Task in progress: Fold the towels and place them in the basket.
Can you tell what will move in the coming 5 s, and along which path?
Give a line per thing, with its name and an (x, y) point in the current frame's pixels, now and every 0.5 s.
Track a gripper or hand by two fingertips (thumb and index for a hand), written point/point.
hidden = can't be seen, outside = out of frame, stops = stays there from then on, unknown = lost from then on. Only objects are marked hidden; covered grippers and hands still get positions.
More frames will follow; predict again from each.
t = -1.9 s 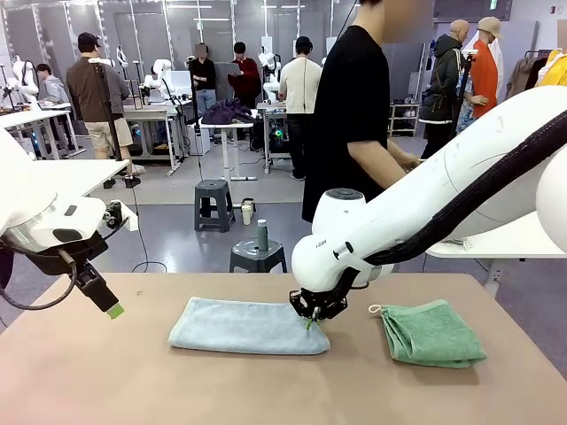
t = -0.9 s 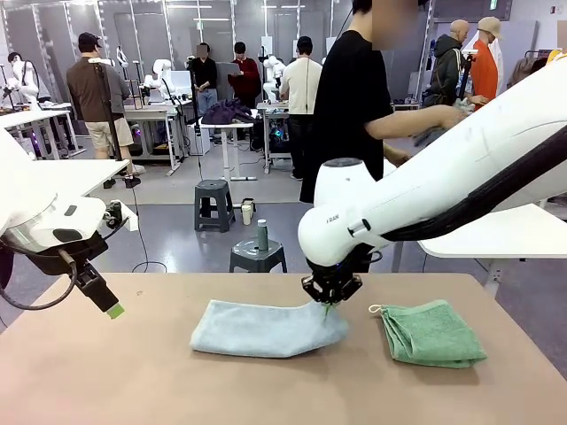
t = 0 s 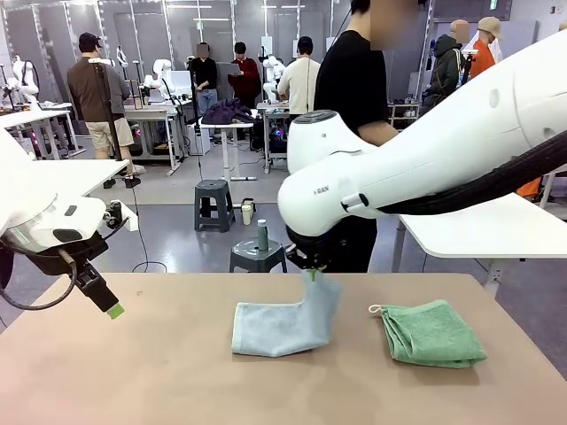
light blue towel: (288, 322) (275, 328) (270, 328) stops
hand on the left: outside outside outside outside outside outside outside outside outside (228, 227)/(222, 234) (247, 233)/(243, 239)
hand on the right: outside outside outside outside outside outside outside outside (353, 216)/(353, 222) (327, 224)/(330, 231) outside
robot's right gripper: (314, 276)/(312, 277) (268, 305)/(265, 305) (250, 309)/(247, 310) (268, 301)/(231, 301) (268, 295)/(231, 294) (268, 295)/(230, 294) (268, 295)/(230, 294) (268, 295)/(230, 294) (280, 269)/(239, 263) (315, 295)/(279, 278) (322, 323)/(291, 302)

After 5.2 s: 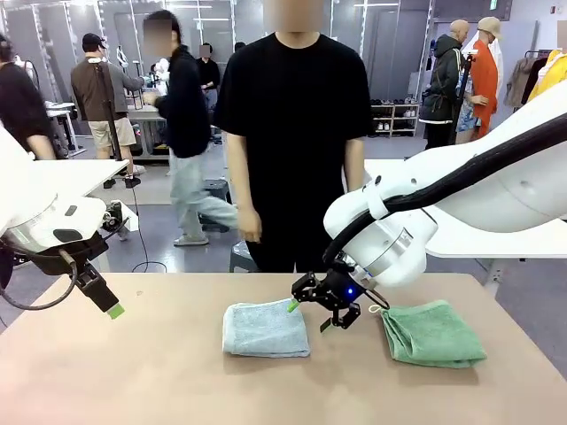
light blue towel: (266, 329) (264, 329) (262, 329) (259, 329) (257, 326) (261, 318) (290, 311) (336, 295) (381, 295) (418, 323) (428, 336)
hand on the left: (260, 236)/(256, 243) (255, 242)/(251, 249) (250, 247)/(247, 255) (244, 251)/(240, 259) (239, 251)/(235, 259) (239, 251)/(236, 259) (241, 250)/(239, 258) stops
robot's right gripper: (320, 330)/(290, 309) (313, 336)/(283, 314) (291, 331)/(285, 327) (284, 331)/(284, 330) (283, 330)/(282, 329) (281, 298)/(279, 297) (301, 284)/(299, 283) (349, 256)/(347, 256) (396, 266)/(394, 265) (433, 297)/(431, 297) (471, 316)/(442, 307)

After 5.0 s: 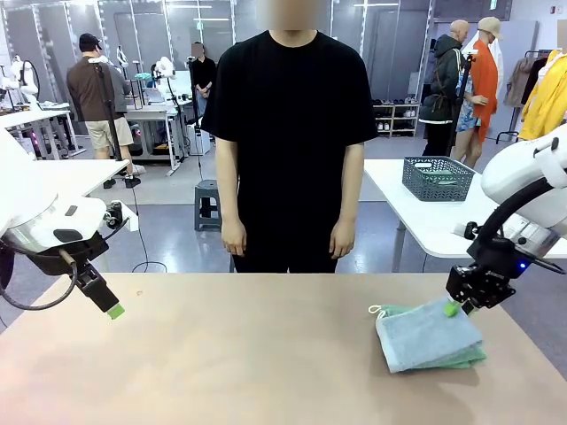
light blue towel: (428, 336) (430, 338) (431, 338) (431, 338) (431, 338) (433, 334) (435, 329) (437, 283) (439, 225) (440, 168) (440, 169)
green towel: (431, 335) (431, 335) (431, 335) (431, 335) (431, 335) (433, 332) (435, 330) (436, 286) (438, 231) (439, 177) (439, 178)
hand on the left: (245, 249)/(243, 257) (245, 249)/(243, 257) (270, 251)/(268, 259) (310, 255)/(309, 263) (350, 259)/(351, 267) (383, 282)/(371, 292) (415, 305)/(392, 317) (431, 267)/(410, 279) (443, 214)/(428, 224) (455, 161)/(446, 169) (421, 193)/(419, 198)
hand on the right: (330, 251)/(333, 259) (331, 252)/(333, 259) (338, 252)/(339, 259) (349, 252)/(349, 259) (360, 252)/(360, 259) (361, 242)/(359, 249) (361, 231)/(359, 239) outside outside outside outside
robot's left gripper: (117, 313)/(98, 288) (117, 313)/(98, 288) (117, 313)/(98, 288) (117, 313)/(98, 288) (117, 313)/(98, 288) (117, 313)/(98, 288) (117, 311)/(98, 285) (86, 239)/(65, 226) outside outside outside
robot's right gripper: (471, 316)/(442, 307) (482, 315)/(446, 306) (486, 305)/(446, 298) (489, 308)/(449, 302) (489, 308)/(449, 302) (489, 308)/(449, 302) (490, 307)/(449, 301) (521, 257)/(482, 246) outside/(544, 200) outside outside

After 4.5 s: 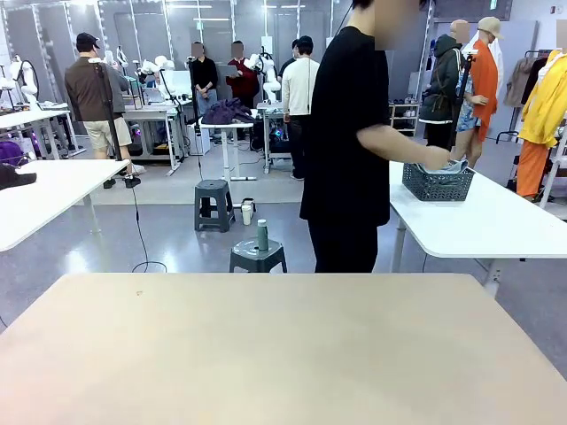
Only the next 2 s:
hand on the left: (455, 161)/(446, 169) (421, 193)/(419, 198) (387, 225)/(392, 227) (348, 247)/(358, 246) (317, 250)/(328, 251)
hand on the right: outside outside (398, 166)/(390, 174) (384, 179)/(380, 187) outside

